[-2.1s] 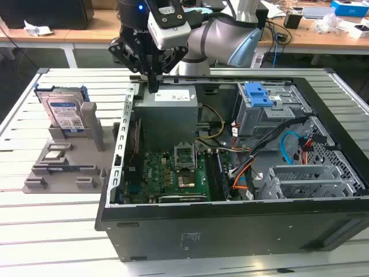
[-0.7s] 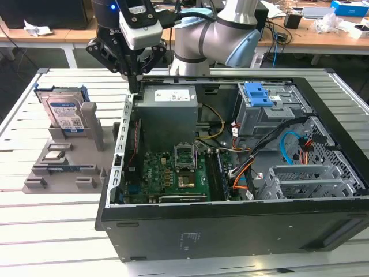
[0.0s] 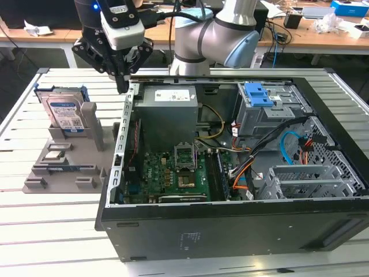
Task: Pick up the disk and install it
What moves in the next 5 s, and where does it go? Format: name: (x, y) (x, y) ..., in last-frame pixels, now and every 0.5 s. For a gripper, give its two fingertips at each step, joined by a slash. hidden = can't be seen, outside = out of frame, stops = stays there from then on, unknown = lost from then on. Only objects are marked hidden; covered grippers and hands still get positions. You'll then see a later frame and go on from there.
gripper: (130, 92)/(130, 92) (121, 92)/(121, 92) (115, 92)/(114, 92) (109, 92)/(109, 92) (103, 92)/(103, 92) (95, 92)/(94, 92) (88, 93)/(88, 93) (80, 93)/(80, 93) (74, 93)/(73, 93) (68, 93)/(68, 93) (60, 93)/(60, 93)

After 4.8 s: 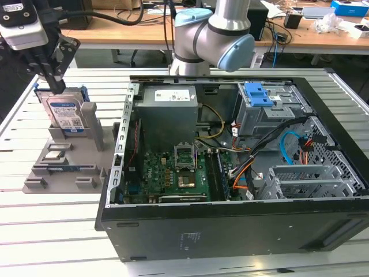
gripper: (64, 93)/(64, 93) (55, 93)/(55, 93) (49, 93)/(49, 93) (43, 93)/(43, 93) (37, 93)/(37, 93) (31, 93)/(31, 93) (26, 92)/(25, 92) (24, 89)/(24, 89) (25, 85)/(24, 85) (26, 79)/(26, 79) (26, 79)/(26, 79)

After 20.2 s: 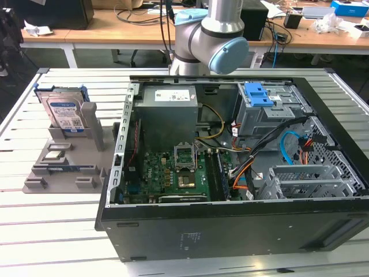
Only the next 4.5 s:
gripper: (22, 73)/(14, 86) (23, 70)/(12, 87) (24, 70)/(14, 86) (27, 67)/(17, 84) (29, 66)/(20, 82) (30, 67)/(21, 83) (31, 67)/(21, 83) (31, 67)/(22, 84) stops

